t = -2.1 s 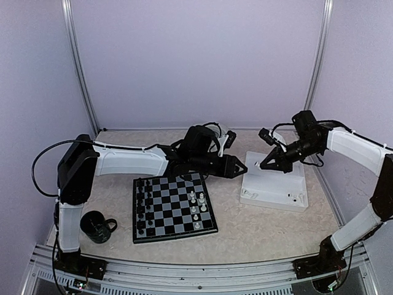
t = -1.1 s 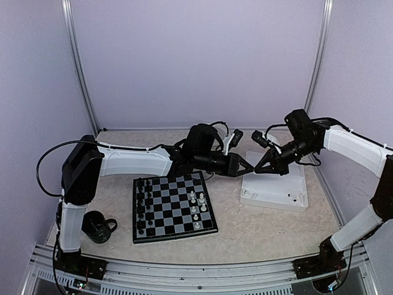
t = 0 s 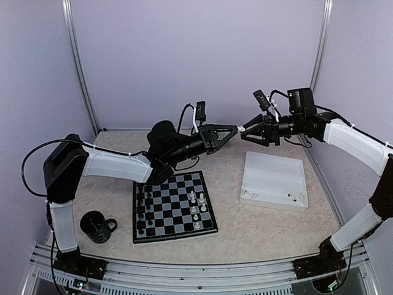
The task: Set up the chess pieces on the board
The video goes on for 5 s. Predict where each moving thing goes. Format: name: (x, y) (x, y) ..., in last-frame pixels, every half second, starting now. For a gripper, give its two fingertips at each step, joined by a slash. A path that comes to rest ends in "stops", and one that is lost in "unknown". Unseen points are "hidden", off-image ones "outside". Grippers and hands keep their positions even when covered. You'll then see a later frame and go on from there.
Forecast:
white chess piece: (241, 128) (240, 129) (239, 129) (237, 129) (234, 126) (217, 140) (201, 165) (197, 178) stops
robot's left gripper: (236, 130)/(236, 129) (237, 135)/(237, 134) (235, 133)/(235, 132) (235, 133)/(235, 131) (226, 141)/(228, 137) (176, 133)/(184, 129) (160, 149)/(170, 146) (157, 151)/(167, 149) (157, 152)/(167, 149) (157, 152)/(167, 150) (166, 150)/(176, 148)
robot's right gripper: (242, 136)/(241, 130) (241, 132)/(240, 129) (240, 131)/(240, 130) (239, 131)/(239, 130) (238, 127)/(238, 126) (219, 140)/(219, 139) (201, 164)/(201, 163) (198, 179)/(198, 178) (197, 182)/(198, 179) (197, 182)/(198, 177) (236, 164)/(238, 159)

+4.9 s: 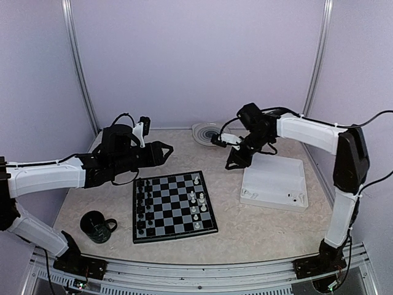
white chess piece: (254, 195) (254, 195) (254, 195) (254, 195) (253, 194) (256, 193) (257, 181) (251, 167) (247, 162) (238, 172) hidden
robot's left gripper: (162, 151)/(172, 149) (199, 150)/(210, 151) (204, 154)/(215, 155) (200, 154)/(212, 154) (199, 159)/(210, 159) (200, 158)/(211, 158) (210, 158)/(220, 157) (234, 162)/(242, 160) (244, 164)/(246, 163) (236, 170)/(237, 170) (213, 204)/(214, 205)
robot's right gripper: (227, 169)/(229, 163) (282, 183)/(284, 180) (264, 200)/(265, 195) (258, 197)/(258, 190) (254, 198)/(253, 192) (256, 198)/(256, 194) (261, 181)/(261, 178) (253, 165)/(253, 162) (246, 167)/(246, 164) (262, 166)/(263, 157) (264, 166)/(269, 157)

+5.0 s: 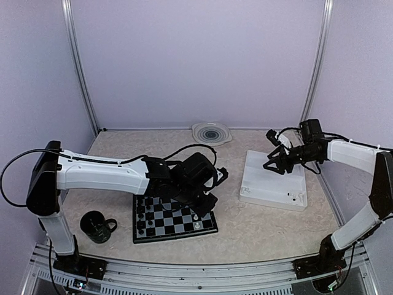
robot's left gripper: (212, 205)/(213, 206) (207, 208)/(208, 209) (206, 210)/(207, 211) (206, 212)/(207, 213) (205, 213)/(208, 215) (203, 210)/(210, 216) (214, 172)/(225, 178) (212, 150)/(223, 153) stops
robot's right gripper: (264, 166)/(269, 157) (262, 171)/(270, 155) (262, 172)/(269, 157) (262, 173)/(269, 158) (261, 174)/(269, 159) (262, 172)/(270, 157) (269, 153)/(274, 146) (284, 183)/(287, 178) (291, 199)/(297, 194) stops

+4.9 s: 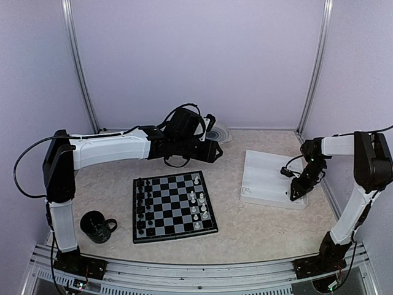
white chess piece: (290, 197) (291, 197) (281, 183) (259, 157) (248, 158) (246, 160) (239, 159) (207, 151) hidden hidden (194, 176)
robot's left gripper: (210, 151)/(221, 153) (210, 152)/(222, 155) (217, 153)/(228, 154) (234, 154)/(241, 152) (242, 155)/(248, 153) (246, 157)/(248, 156) (241, 155)/(242, 154) (202, 148)/(204, 148) (195, 157)/(197, 158) (198, 167)/(200, 168) (197, 170)/(198, 170)
robot's right gripper: (292, 199)/(296, 197) (294, 199)/(296, 197) (289, 184)/(291, 183) (261, 163)/(262, 161) (250, 164)/(250, 161) (248, 166)/(248, 163) (246, 172)/(247, 155) (262, 182)/(271, 165) stops

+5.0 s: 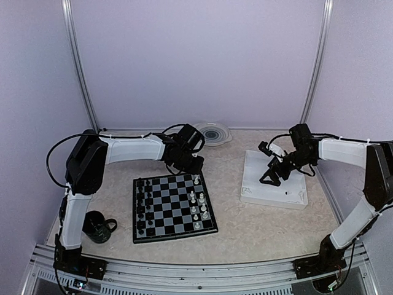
robot's left gripper: (197, 170)/(198, 170) (196, 171)/(199, 172) (192, 171)/(200, 173) (197, 142)/(207, 145) (213, 140)/(224, 143) (216, 143)/(226, 147) (213, 153)/(223, 157) (213, 154)/(223, 157) (210, 156)/(220, 160) stops
robot's right gripper: (260, 181)/(269, 166) (260, 182)/(269, 167) (261, 181)/(270, 167) (283, 142)/(289, 136) (296, 184)/(299, 180) (305, 195)/(306, 191) (304, 193)/(305, 189) (301, 202)/(302, 197) (293, 201)/(294, 197) (284, 194)/(285, 189) (287, 193)/(288, 189)

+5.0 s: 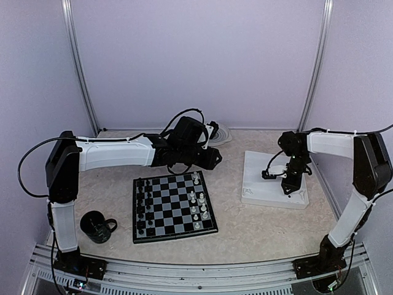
white chess piece: (290, 195) (288, 194) (288, 194) (288, 194) hidden hidden (287, 195) (286, 195) (285, 194) (283, 198) (272, 175)
robot's left gripper: (211, 156)/(221, 159) (209, 156)/(219, 159) (208, 155)/(218, 158) (208, 156)/(218, 158) (208, 157)/(218, 159) (208, 158)/(219, 160) (211, 160)/(222, 163) (212, 161)/(222, 163) (212, 162)/(222, 165) (213, 161)/(224, 164) (222, 161)/(232, 162)
robot's right gripper: (287, 194)/(288, 189) (286, 191)/(290, 186) (285, 193)/(289, 190) (286, 195)/(289, 192) (286, 194)/(288, 192) (287, 198)/(290, 194) (286, 196)/(288, 192) (290, 194)/(293, 189) (295, 202)/(297, 195) (298, 199)/(299, 196) (282, 172)/(283, 169)

